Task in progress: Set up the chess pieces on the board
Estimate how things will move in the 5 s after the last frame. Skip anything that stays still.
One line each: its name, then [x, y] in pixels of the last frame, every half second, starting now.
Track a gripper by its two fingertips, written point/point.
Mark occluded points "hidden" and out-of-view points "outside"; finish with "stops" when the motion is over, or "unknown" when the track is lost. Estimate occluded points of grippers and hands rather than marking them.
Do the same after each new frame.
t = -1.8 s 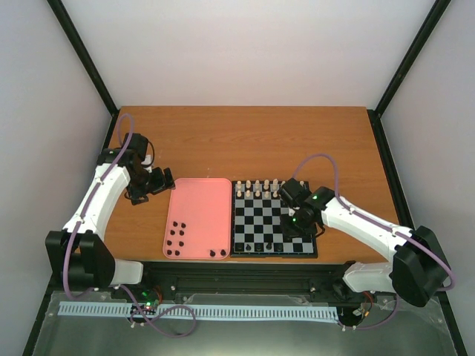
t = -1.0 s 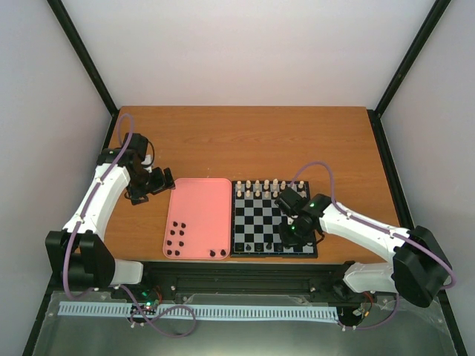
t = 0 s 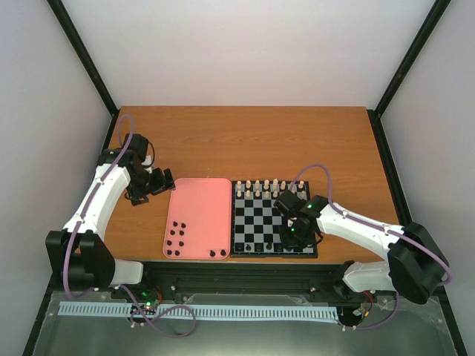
robot's right gripper: [288, 246]/[290, 246] [285, 244]/[293, 244] [274, 218]/[289, 217] [225, 226]/[240, 220] [202, 251]/[215, 242] [205, 254]/[214, 247] [209, 255]/[215, 250] [212, 252]/[212, 252] [213, 228]/[214, 228] [283, 224]/[283, 224] [297, 242]/[298, 242]

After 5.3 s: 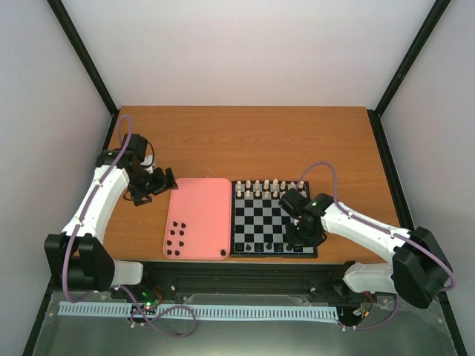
robot's right gripper: [297, 244]/[298, 244] [298, 245]/[299, 245] [297, 245]/[300, 245] [293, 236]/[306, 236] [246, 215]/[258, 212] [217, 245]/[227, 240] [216, 252]/[225, 247] [217, 254]/[224, 250] [221, 255]/[223, 253] [216, 237]/[218, 236] [293, 218]/[295, 218]

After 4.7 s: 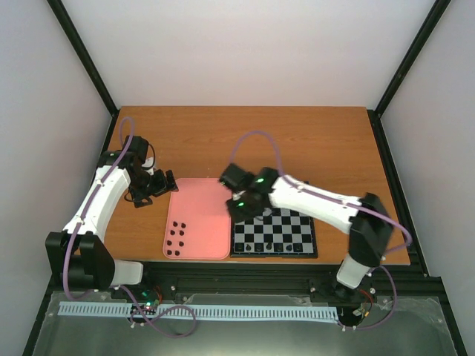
robot's left gripper: [153, 202]/[178, 189] [154, 201]/[179, 189] [154, 201]/[179, 189] [154, 201]/[179, 189] [154, 201]/[179, 189] [154, 201]/[179, 189] [154, 201]/[179, 189] [151, 201]/[177, 189] [114, 187]/[143, 171] [108, 185]/[137, 168] [111, 185]/[140, 168]
robot's right gripper: [238, 216]/[239, 216] [302, 227]/[304, 227] [305, 242]/[307, 242] [307, 245]/[308, 246] [308, 247]/[310, 247] [304, 247]/[312, 248] [303, 230]/[315, 232] [244, 192]/[255, 191] [190, 211]/[201, 207] [179, 225]/[188, 221] [181, 229]/[189, 225]

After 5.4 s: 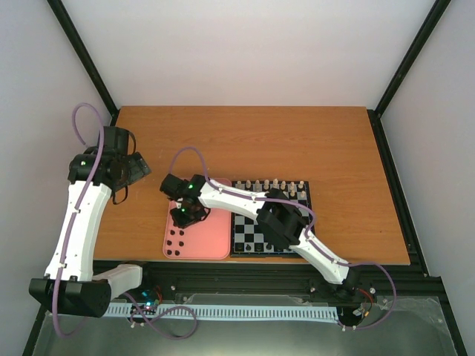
black chess pawn: [183, 225] hidden hidden hidden hidden [307, 237] [307, 238] [307, 238] [307, 238] hidden hidden
robot's left gripper: [112, 186]/[141, 169] [114, 186]/[142, 170] [114, 187]/[143, 171] [117, 187]/[146, 172] [122, 187]/[150, 173] [123, 189]/[152, 175] [124, 190]/[152, 176] [124, 191]/[153, 177] [124, 191]/[153, 177] [126, 192]/[154, 178] [122, 194]/[151, 180]
robot's right gripper: [181, 228]/[186, 226] [182, 225]/[183, 225] [195, 210]/[195, 210] [282, 210]/[282, 210] [307, 228]/[307, 228] [309, 235]/[310, 235] [308, 235]/[309, 235] [307, 234]/[311, 235] [302, 228]/[310, 229] [232, 205]/[245, 203] [174, 228]/[186, 224]

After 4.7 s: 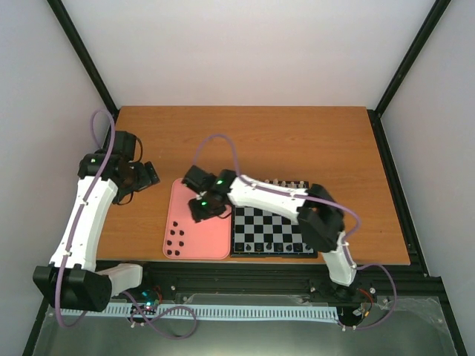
black chess pawn: [181, 233] [181, 233] [181, 233] [181, 233] hidden hidden hidden [297, 234] stops
robot's right gripper: [193, 218]/[205, 214] [178, 232]/[188, 228] [176, 233]/[184, 230] [181, 234]/[183, 233] [190, 226]/[190, 226] [257, 212]/[258, 212] [296, 230]/[297, 230] [297, 233]/[298, 234] [296, 236]/[297, 236] stops

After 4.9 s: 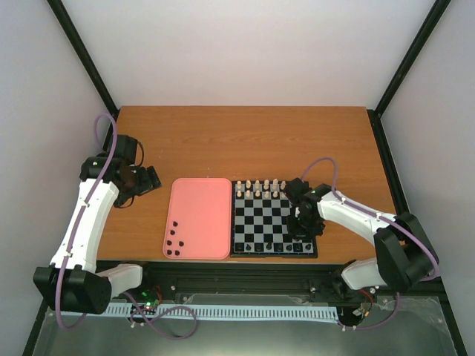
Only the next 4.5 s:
robot's right gripper: [295, 238]/[300, 238] [288, 221]/[296, 222] [225, 214]/[235, 211] [179, 239]/[189, 234] [176, 246]/[185, 241] [178, 245]/[183, 243] [182, 243]/[182, 242] [212, 215]/[212, 215] [281, 223]/[282, 223] [285, 229]/[285, 229]

